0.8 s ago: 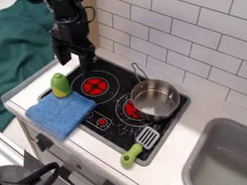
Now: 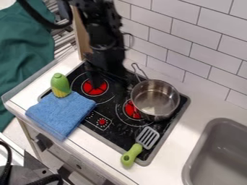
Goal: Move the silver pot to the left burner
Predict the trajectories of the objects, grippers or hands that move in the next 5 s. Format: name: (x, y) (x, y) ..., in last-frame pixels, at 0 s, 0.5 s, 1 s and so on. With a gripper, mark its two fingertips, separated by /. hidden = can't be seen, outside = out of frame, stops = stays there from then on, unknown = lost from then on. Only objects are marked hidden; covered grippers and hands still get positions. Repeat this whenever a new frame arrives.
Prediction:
silver pot: (155, 99) (155, 99) (154, 99) (153, 99) (152, 99) (150, 99) (149, 99) (136, 76) (118, 62) (100, 58) (91, 63)
black robot gripper: (95, 87)/(121, 97) (128, 96)/(152, 112) (149, 104)/(169, 121) (153, 108)/(167, 122) (156, 113)/(164, 123) (159, 117)/(162, 124) (164, 112)/(169, 118) (153, 85)/(157, 89) (134, 69)/(138, 71) (117, 64)/(120, 66) (107, 70)/(111, 72)

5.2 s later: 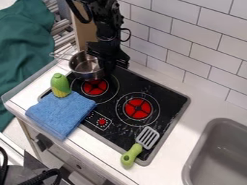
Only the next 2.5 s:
silver pot: (88, 66) (91, 69) (89, 71) (89, 74) stops
black robot gripper: (104, 73)/(108, 75) (106, 76)/(110, 78) (104, 79)/(108, 81) (102, 79)/(111, 83) (101, 62)/(123, 71) (99, 62)/(122, 71)

